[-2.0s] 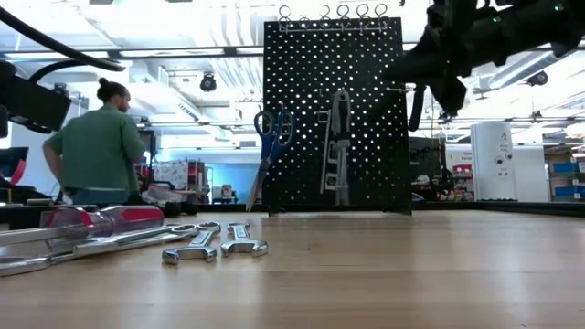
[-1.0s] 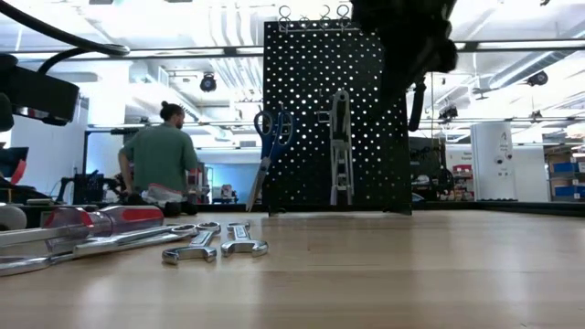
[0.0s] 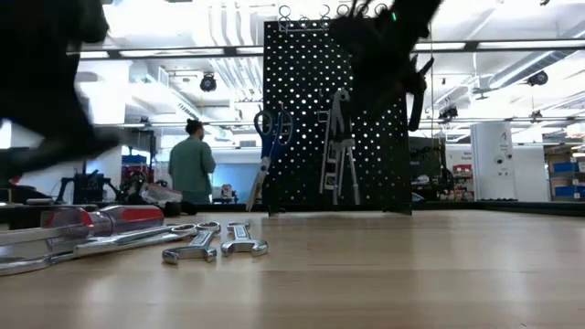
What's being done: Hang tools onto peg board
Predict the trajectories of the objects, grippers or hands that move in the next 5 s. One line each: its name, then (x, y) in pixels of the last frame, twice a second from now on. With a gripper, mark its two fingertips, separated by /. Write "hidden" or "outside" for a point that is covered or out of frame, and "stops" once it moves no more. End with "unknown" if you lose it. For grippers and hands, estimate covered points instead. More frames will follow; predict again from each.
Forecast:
gray-handled long-bladed tool: (3, 167) (84, 128) (220, 91) (266, 73) (286, 61) (306, 49) (309, 73) (312, 96) (314, 105) (312, 93) (311, 85)
robot's left gripper: (98, 154)/(105, 149) (174, 72)/(183, 62) (294, 46)/(298, 33) (303, 1)/outside outside outside outside (300, 55)/(295, 22) (309, 48)/(308, 30) (306, 24)/(302, 8) (305, 20)/(299, 5)
robot's right gripper: (350, 115)/(350, 115) (321, 91)/(321, 91) (339, 108)/(339, 109) (372, 63)/(371, 67) (319, 49)/(314, 74) outside/(285, 30) (292, 19)/(290, 28) (294, 85)/(297, 88) (294, 86)/(297, 89) (290, 68)/(298, 83) (290, 58)/(291, 64)

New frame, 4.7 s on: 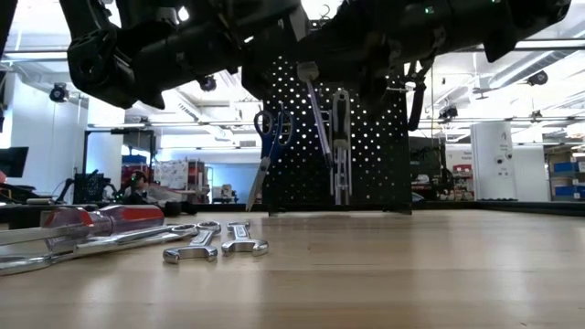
gray-handled long-bladed tool: (311, 85) (311, 85) (347, 80) (362, 116) (354, 109) (351, 110) (350, 117) (349, 124) (348, 130) (346, 136) (345, 141)
robot's left gripper: (305, 19)/(299, 4) (305, 26)/(301, 11) (249, 80)/(243, 44) (226, 97)/(222, 70) (225, 101)/(222, 77) (225, 106)/(223, 84) (224, 109)/(222, 87) (223, 109)/(222, 87) (223, 111)/(222, 89) stops
robot's right gripper: (289, 56)/(293, 71) (293, 56)/(295, 62) (335, 65)/(338, 70) (351, 105)/(354, 108) (347, 114)/(351, 117) (340, 100)/(342, 104) (340, 95)/(342, 100) (338, 115)/(340, 119) (340, 122)/(347, 132) (343, 120)/(354, 136) (350, 98)/(350, 99)

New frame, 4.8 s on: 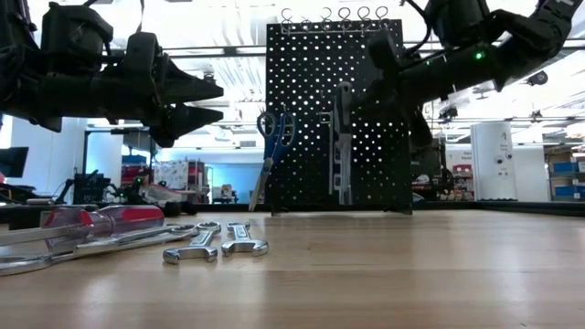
robot's left gripper: (223, 115)/(223, 93) (223, 115)/(223, 93) (211, 141)/(212, 121) (183, 197)/(185, 174) (124, 220)/(140, 212) (113, 209)/(141, 209) (102, 172)/(139, 173) (86, 209)/(133, 205) (72, 223)/(117, 222) (103, 237)/(117, 238) (222, 102)/(230, 96)
robot's right gripper: (348, 108)/(351, 115) (354, 104)/(354, 104) (365, 76)/(365, 76) (384, 48)/(384, 48) (390, 82)/(390, 82) (400, 96)/(400, 96) (413, 121)/(414, 121) (426, 126)/(426, 126) (430, 130)/(430, 130) (429, 130)/(429, 130) (424, 124)/(424, 124)

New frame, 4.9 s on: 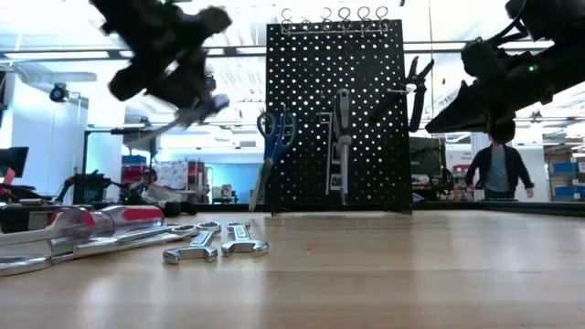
small blue-handled screwdriver: (182, 120) hidden hidden hidden (284, 3) (286, 6) (287, 9) (286, 13) (287, 14) (287, 17) (286, 20)
robot's left gripper: (205, 120)/(214, 116) (270, 22)/(273, 14) outside outside outside outside outside (285, 0)/outside (290, 0)/outside outside outside
robot's right gripper: (427, 128)/(427, 129) (420, 107)/(420, 108) (420, 127)/(420, 127) (419, 132)/(420, 132) (420, 132)/(420, 132) (420, 132)/(420, 132) (420, 132)/(420, 132) (419, 131)/(419, 131) (418, 127)/(418, 128) (416, 124)/(416, 125) (414, 121)/(414, 121)

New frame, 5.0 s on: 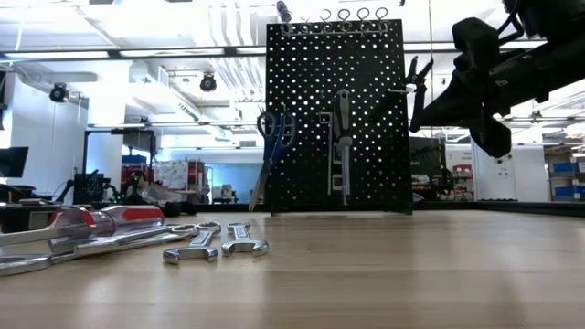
large red and clear screwdriver: (80, 228) (80, 228) (80, 228) (80, 228) (80, 228) (80, 228) (80, 228) (80, 228) (83, 228) (76, 229) (71, 219)
robot's left gripper: outside (261, 15)/outside (277, 35)/(290, 23) (274, 41)/(289, 33) (269, 46)/(284, 39) (228, 89)/(241, 77) (165, 168)/(184, 151) (121, 186)/(151, 169) (119, 209)/(159, 199) (100, 233)/(155, 223) (119, 241)/(136, 242)
robot's right gripper: (414, 121)/(414, 121) (414, 121)/(414, 121) (415, 120)/(415, 120) (419, 128)/(419, 128) (419, 129)/(419, 130) (420, 132)/(421, 132) (418, 127)/(419, 128) (419, 129)/(419, 129) (429, 148)/(430, 148) (432, 152)/(432, 152) (433, 153)/(433, 153)

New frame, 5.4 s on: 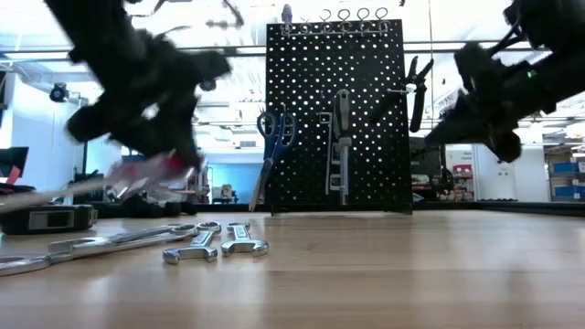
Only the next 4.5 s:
large red and clear screwdriver: (102, 184) (223, 63) (286, 5) (292, 3) (296, 3) (308, 3) (318, 2) hidden hidden hidden
robot's left gripper: (181, 175)/(195, 171) (275, 8)/outside outside outside outside outside outside (240, 49)/(257, 25) (221, 65)/(236, 41) (207, 80)/(221, 55)
robot's right gripper: (426, 142)/(426, 142) (401, 60)/(400, 71) outside outside outside outside outside outside outside outside

